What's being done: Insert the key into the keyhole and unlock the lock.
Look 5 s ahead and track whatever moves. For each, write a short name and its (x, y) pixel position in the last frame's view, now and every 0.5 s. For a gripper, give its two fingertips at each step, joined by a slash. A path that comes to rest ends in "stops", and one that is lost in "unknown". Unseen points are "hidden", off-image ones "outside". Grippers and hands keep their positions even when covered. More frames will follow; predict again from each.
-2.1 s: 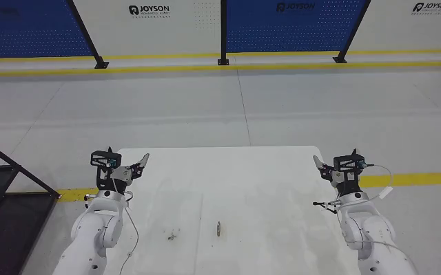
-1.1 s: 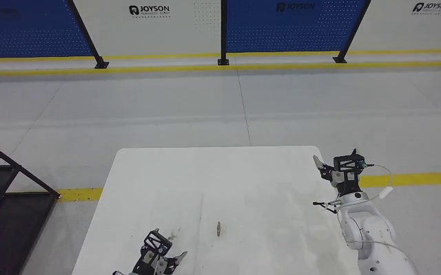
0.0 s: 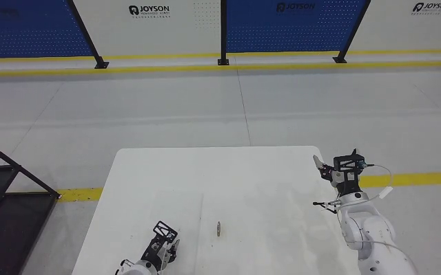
brass padlock: (218, 229) (218, 229) (218, 229) (218, 229) (218, 229) (218, 229) (218, 229) (220, 226) (222, 222) (224, 218) (233, 215)
robot's left gripper: (167, 232)/(181, 243) (169, 232)/(179, 239) (172, 235)/(173, 235) (172, 231)/(172, 231) (175, 219)/(176, 219) (162, 219)/(162, 220) stops
robot's right gripper: (312, 156)/(356, 151) (312, 156)/(356, 151) (312, 156)/(356, 151) (312, 156)/(356, 151) (296, 168)/(339, 155) (237, 238)/(259, 204) (209, 248)/(234, 215) (206, 238)/(229, 214) (214, 228)/(218, 224) (216, 217)/(217, 216) (230, 213)/(231, 212)

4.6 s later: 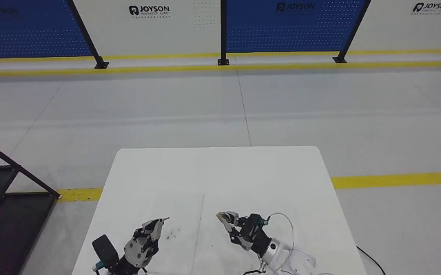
small silver key: (164, 219) (164, 219) (168, 215) (182, 209) (189, 207) (195, 206) (202, 205) (208, 204) (211, 203) stops
brass padlock: (225, 217) (231, 215) (224, 215) (221, 216) (227, 203) (228, 201) (228, 200) (227, 200) (226, 200) stops
robot's left gripper: (162, 219)/(162, 220) (162, 219)/(162, 219) (164, 214)/(164, 214) (175, 208)/(175, 208) (180, 205)/(180, 205) (196, 205)/(196, 205) (202, 205)/(202, 206) (202, 203)/(202, 204) (204, 202)/(204, 202) (205, 202)/(205, 202) (205, 197)/(207, 209)
robot's right gripper: (221, 216)/(222, 215) (230, 213)/(231, 212) (219, 217)/(219, 216) (218, 216)/(218, 215) (226, 201)/(226, 200) (227, 197)/(226, 196) (227, 197)/(226, 196) (227, 197)/(226, 196) (227, 197)/(226, 196) (224, 197)/(223, 196) (223, 198)/(223, 197)

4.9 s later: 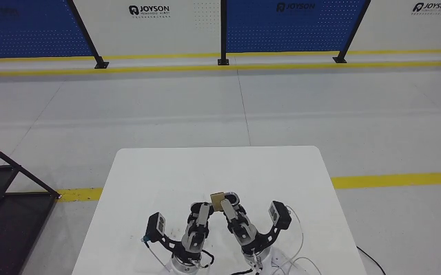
small silver key: (213, 203) (215, 202) (214, 202) (214, 203) (213, 203) (213, 205) (214, 208) (215, 209) (214, 208) (217, 207) (220, 215)
brass padlock: (223, 201) (227, 199) (225, 199) (225, 199) (224, 200) (222, 201) (223, 203) (224, 205) (223, 204) (228, 203) (230, 210)
robot's left gripper: (206, 201)/(207, 204) (201, 195)/(203, 209) (204, 199)/(205, 207) (205, 201)/(206, 206) (207, 202)/(207, 203) (208, 205)/(208, 205) (210, 210)/(210, 210) (212, 210)/(212, 211) (209, 211)/(210, 211) (197, 198)/(209, 232) (202, 209)/(201, 248)
robot's right gripper: (222, 198)/(222, 197) (226, 196)/(226, 195) (225, 196)/(225, 195) (224, 196)/(224, 195) (223, 196)/(223, 195) (219, 199)/(219, 198) (221, 200)/(221, 199) (218, 203)/(218, 202) (218, 202)/(219, 201) (222, 201)/(222, 200) (227, 211)/(227, 210)

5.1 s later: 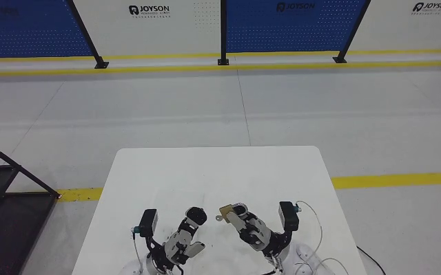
brass padlock: (231, 212) (228, 211) stops
robot's left gripper: (202, 209)/(202, 249) (208, 210)/(208, 243) (213, 215)/(213, 227) (215, 216)/(215, 222) (215, 218)/(215, 219) (213, 216)/(214, 216) (214, 215)/(214, 215) (216, 216)/(216, 217) (215, 215)/(215, 215) stops
robot's right gripper: (227, 211)/(227, 210) (223, 209)/(223, 208) (219, 210)/(219, 209) (219, 210)/(219, 209) (218, 211)/(218, 210) (217, 217)/(220, 204) (219, 211)/(219, 210) stops

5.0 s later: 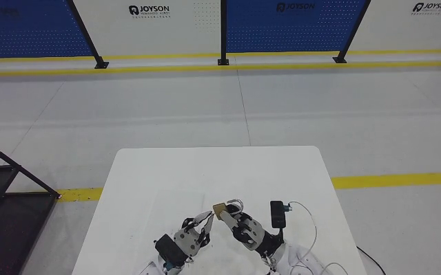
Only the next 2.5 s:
small silver key: (214, 214) (215, 209) (203, 219) (191, 229) (178, 239) (173, 240)
brass padlock: (225, 210) (227, 207) (212, 215) (197, 223) (182, 230) (172, 230)
robot's left gripper: (214, 213)/(214, 213) (205, 206)/(219, 220) (140, 212)/(164, 250) (110, 215)/(133, 246) stops
robot's right gripper: (220, 211)/(220, 210) (223, 207)/(223, 206) (194, 217)/(195, 216) (174, 238)/(175, 236) (162, 258)/(186, 228) (160, 266)/(184, 229)

